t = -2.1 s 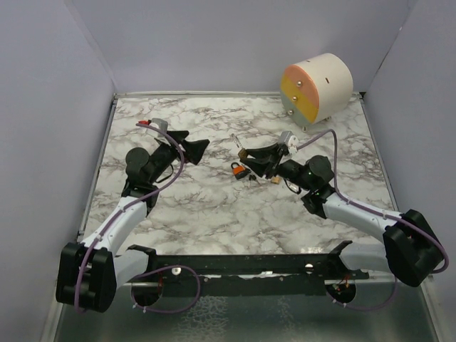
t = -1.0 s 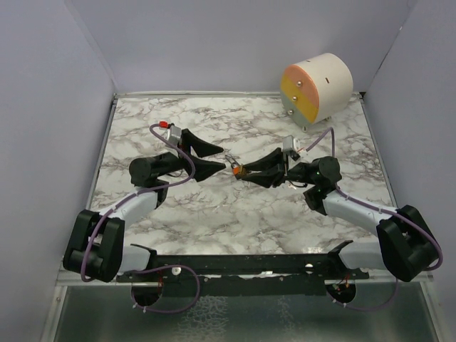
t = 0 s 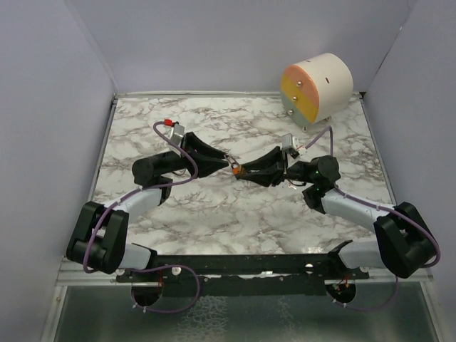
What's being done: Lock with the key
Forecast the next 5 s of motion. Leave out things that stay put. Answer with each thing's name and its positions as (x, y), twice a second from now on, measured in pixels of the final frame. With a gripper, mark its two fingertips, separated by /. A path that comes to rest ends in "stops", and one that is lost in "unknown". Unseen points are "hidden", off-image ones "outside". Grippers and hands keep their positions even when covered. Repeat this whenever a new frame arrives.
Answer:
long-shackle brass padlock: (236, 164) (235, 162) (234, 153) (233, 150) stops
robot's left gripper: (228, 155)/(228, 162) (230, 156)/(230, 156) (229, 144)/(229, 144) (230, 141)/(230, 142) (231, 140)/(231, 140) (228, 137)/(229, 137) (227, 136)/(232, 143) (228, 139)/(229, 142) stops
robot's right gripper: (242, 174)/(242, 167) (241, 172)/(242, 165) (232, 163)/(235, 156) (232, 158)/(237, 151) stops

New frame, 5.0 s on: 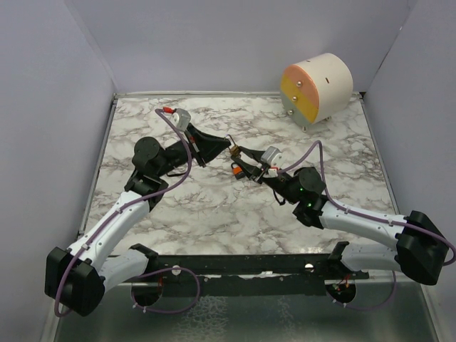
long-shackle brass padlock: (234, 147) (232, 141) (230, 138) (232, 134) (233, 134) (217, 137) (216, 141) (228, 148) (232, 153) stops
robot's left gripper: (230, 141)/(230, 141) (229, 137)/(229, 137) (228, 136)/(228, 136) (231, 132)/(231, 132) (229, 130)/(229, 130) (216, 133)/(217, 133) (214, 133)/(215, 133) (227, 143)/(227, 143) (230, 147)/(230, 148) stops
robot's right gripper: (232, 155)/(237, 148) (231, 149)/(236, 142) (228, 146)/(233, 139) (229, 139)/(234, 133) (228, 139)/(234, 133) (222, 144)/(235, 132) (252, 142)/(257, 137) (246, 162)/(246, 156) (246, 165)/(245, 159) (238, 169)/(236, 158) (234, 165)/(234, 161)

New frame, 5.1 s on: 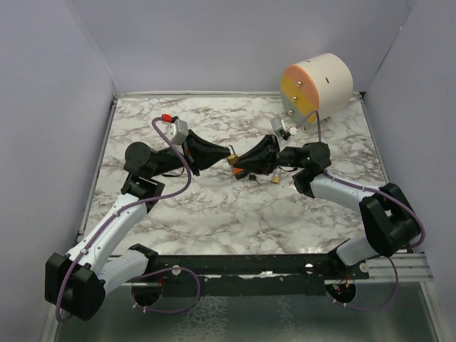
long-shackle brass padlock: (232, 156) (230, 155) (223, 142) (217, 148) (210, 164) (203, 180) (201, 183) stops
robot's left gripper: (230, 151)/(230, 151) (228, 149)/(228, 150) (219, 137)/(219, 137) (214, 140)/(214, 140) (202, 178)/(203, 178) (200, 176)/(201, 176) (199, 173)/(199, 173) (194, 172)/(198, 171) (189, 163)/(194, 163) (186, 164)/(192, 164) (186, 168)/(192, 167)
robot's right gripper: (234, 165)/(233, 162) (231, 164)/(231, 163) (228, 169)/(228, 167) (234, 156)/(235, 154) (230, 156)/(231, 155) (221, 161)/(222, 160) (215, 172)/(215, 171) (212, 181)/(213, 180) (207, 179)/(208, 178) (207, 182)/(208, 181) (208, 179)/(211, 176)

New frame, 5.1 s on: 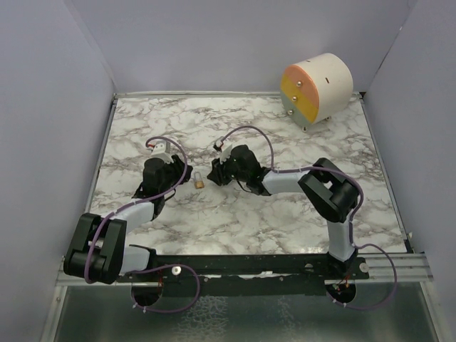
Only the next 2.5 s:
robot's left gripper: (186, 167)/(192, 167) (186, 166)/(192, 166) (183, 161)/(194, 161) (174, 156)/(192, 155) (135, 161)/(155, 152) (132, 163)/(153, 153)
robot's right gripper: (207, 177)/(212, 174) (211, 154)/(216, 149) (239, 133)/(258, 127) (307, 123)/(329, 128) (356, 129)/(374, 143) (359, 139)/(375, 154)

